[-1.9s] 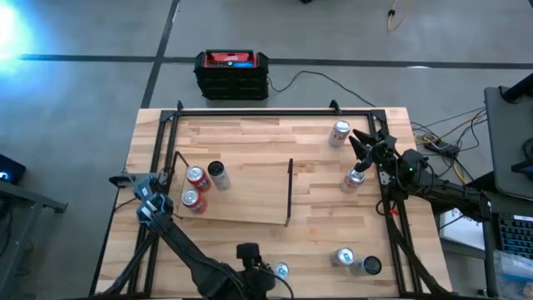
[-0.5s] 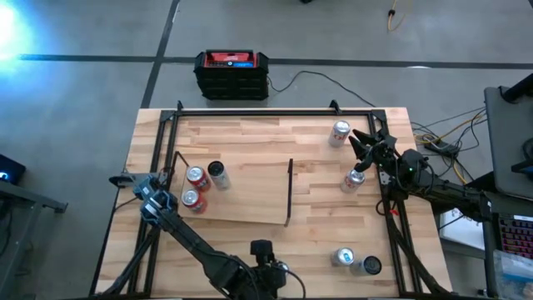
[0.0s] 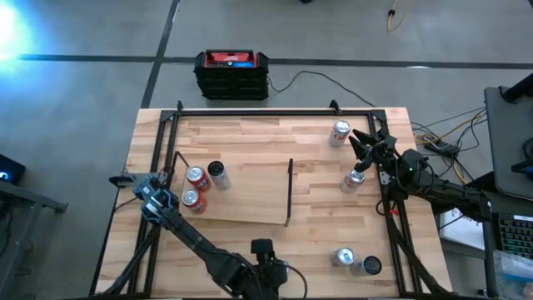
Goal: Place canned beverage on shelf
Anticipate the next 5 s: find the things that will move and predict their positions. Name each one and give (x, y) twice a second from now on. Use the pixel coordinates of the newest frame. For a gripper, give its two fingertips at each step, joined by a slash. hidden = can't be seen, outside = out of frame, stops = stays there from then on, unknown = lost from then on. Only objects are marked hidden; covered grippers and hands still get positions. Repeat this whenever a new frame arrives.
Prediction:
slim silver and blue can: (280, 270) (280, 270) (280, 270) (280, 270) hidden hidden hidden hidden hidden hidden (245, 193)
robot's left gripper: (282, 263)/(284, 280) (283, 263)/(286, 283) (282, 260)/(285, 283) (283, 256)/(285, 282) (283, 255)/(285, 281) (283, 256)/(284, 281) (283, 259)/(284, 278) (284, 261)/(284, 276) (269, 248)/(269, 262) (258, 216)/(259, 230) (245, 186)/(247, 200)

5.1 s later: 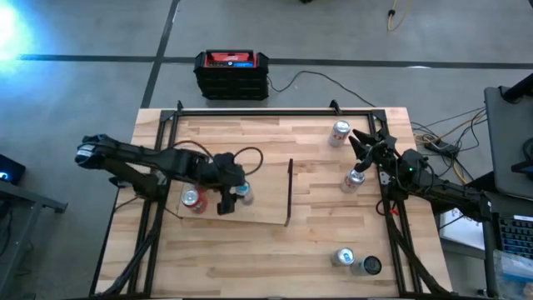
slim silver and blue can: (245, 193) (246, 178) stops
robot's left gripper: (244, 181)/(245, 195) (244, 165)/(245, 177) (246, 165)/(247, 177) (248, 164)/(249, 176) (247, 165)/(249, 176) (247, 165)/(249, 177) (247, 165)/(249, 177) (245, 165)/(248, 180) (244, 164)/(248, 180) (241, 157)/(244, 173) (264, 169)/(265, 187)

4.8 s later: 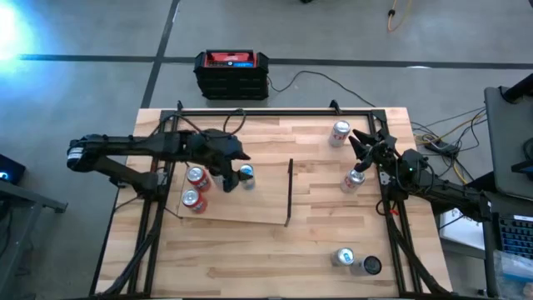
robot's left gripper: (250, 159)/(253, 175) (278, 189)/(277, 209) (284, 206)/(284, 227) (282, 210)/(283, 232) (278, 201)/(282, 223) (281, 201)/(284, 222) (282, 196)/(284, 218) (262, 173)/(264, 193) (216, 145)/(219, 165) (190, 140)/(194, 159) (186, 139)/(190, 157)

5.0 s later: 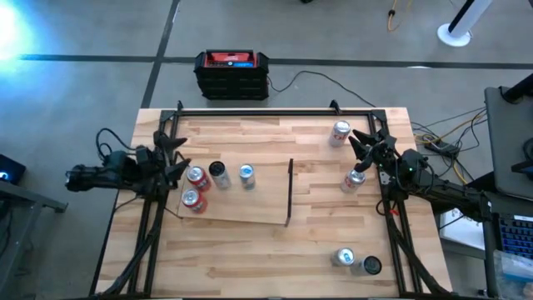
robot's left gripper: (186, 139)/(190, 157) (193, 140)/(196, 156) (188, 133)/(192, 148) (180, 124)/(190, 135) (168, 118)/(182, 124) stops
robot's right gripper: (349, 137)/(353, 131) (349, 137)/(353, 131) (349, 137)/(353, 131) (349, 137)/(353, 131) (349, 137)/(353, 131) (349, 137)/(353, 131) (349, 136)/(353, 131) (354, 132)/(354, 130) (350, 136)/(350, 134) (345, 133)/(350, 131) (339, 125)/(347, 125)

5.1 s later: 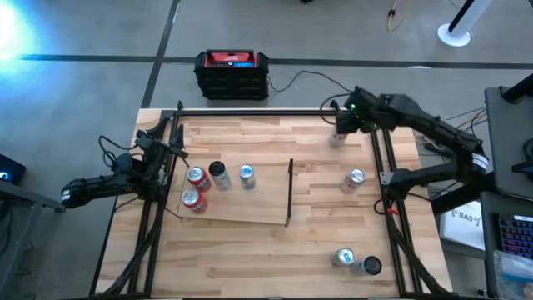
robot's right gripper: (346, 123)/(354, 123) (347, 125)/(356, 124) (338, 124)/(347, 125) (334, 124)/(342, 126) (334, 126)/(347, 129) (330, 121)/(345, 125) (330, 124)/(345, 127) (329, 122)/(345, 126) (330, 121)/(347, 127) (328, 119)/(342, 124) (321, 126)/(335, 130)

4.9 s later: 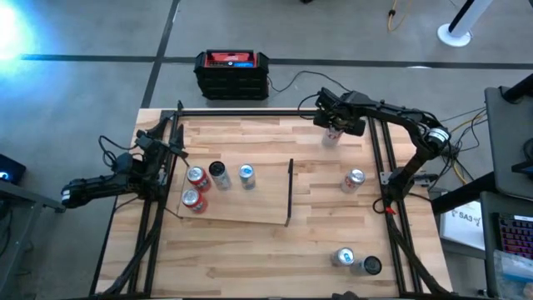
silver Diet Coke can: (332, 135) (324, 135) (310, 131) (296, 133) (284, 137) (279, 152) (274, 167) (270, 178) (270, 178) (270, 179) hidden
robot's right gripper: (324, 123)/(337, 127) (318, 124)/(332, 129) (302, 120)/(316, 122) (286, 123)/(300, 121) (274, 128)/(288, 124) (265, 148)/(278, 140) (262, 162)/(274, 153) (259, 175)/(270, 163) (259, 176)/(269, 163) (259, 178)/(269, 165) (261, 181)/(269, 166)

